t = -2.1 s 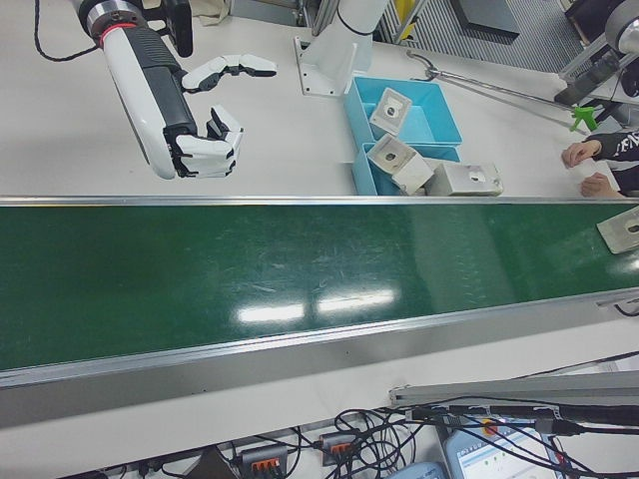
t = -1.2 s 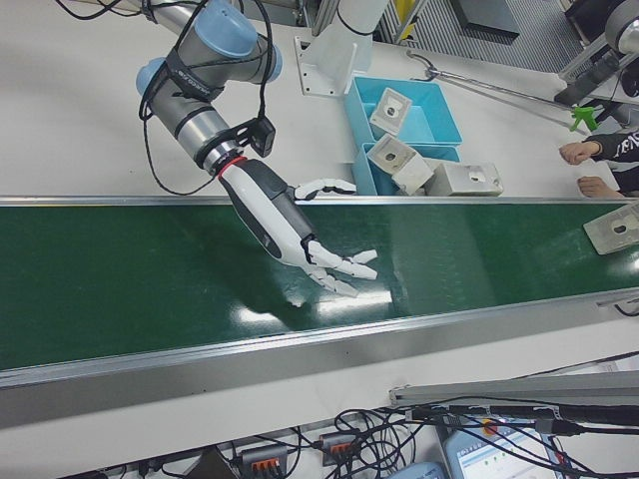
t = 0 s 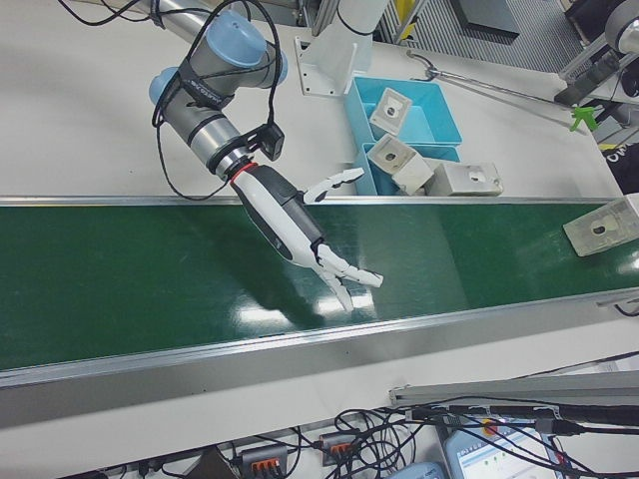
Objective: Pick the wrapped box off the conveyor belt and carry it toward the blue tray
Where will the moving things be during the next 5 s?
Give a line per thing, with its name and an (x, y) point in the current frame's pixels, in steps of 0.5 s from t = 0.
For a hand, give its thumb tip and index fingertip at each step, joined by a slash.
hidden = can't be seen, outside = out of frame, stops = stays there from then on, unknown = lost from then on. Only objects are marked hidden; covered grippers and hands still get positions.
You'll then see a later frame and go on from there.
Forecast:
plastic-wrapped white box: (609, 226) (604, 226) (598, 226) (591, 226) (583, 226) (573, 226) (565, 226) (556, 226) (547, 226) (537, 226) (526, 227)
white five-fingered robot hand: (362, 172)/(382, 279) (354, 167)/(372, 276) (349, 164)/(365, 273) (347, 162)/(365, 268) (346, 160)/(365, 264) (351, 160)/(372, 260) (359, 163)/(381, 258) (362, 167)/(383, 259) (357, 169)/(375, 266) (352, 171)/(368, 272) (339, 168)/(355, 270)

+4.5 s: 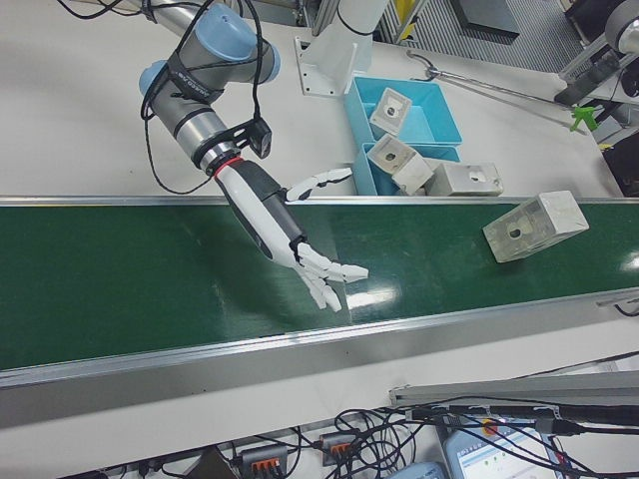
plastic-wrapped white box: (536, 227) (525, 227) (514, 227) (502, 227) (490, 227) (481, 228) (471, 228) (457, 228) (443, 229) (433, 229) (423, 229)
white five-fingered robot hand: (351, 172)/(367, 272) (338, 167)/(354, 269) (330, 164)/(347, 266) (330, 162)/(348, 262) (330, 161)/(348, 258) (329, 158)/(348, 254) (328, 155)/(348, 249) (328, 157)/(348, 249) (331, 162)/(350, 250) (338, 173)/(359, 254) (345, 184)/(369, 257)

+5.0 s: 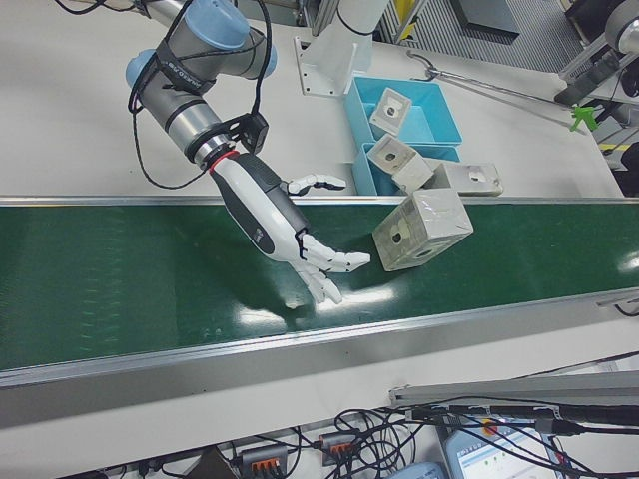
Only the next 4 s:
plastic-wrapped white box: (422, 229) (409, 225) (396, 222) (403, 200) (423, 166) (442, 133) (455, 109) (455, 102) (454, 102)
white five-fingered robot hand: (345, 185)/(369, 257) (358, 186)/(388, 258) (371, 187)/(406, 258) (390, 167)/(422, 236) (414, 135)/(438, 200) (438, 103)/(454, 165) (452, 84)/(468, 135) (449, 78)/(474, 127) (455, 72)/(480, 136)

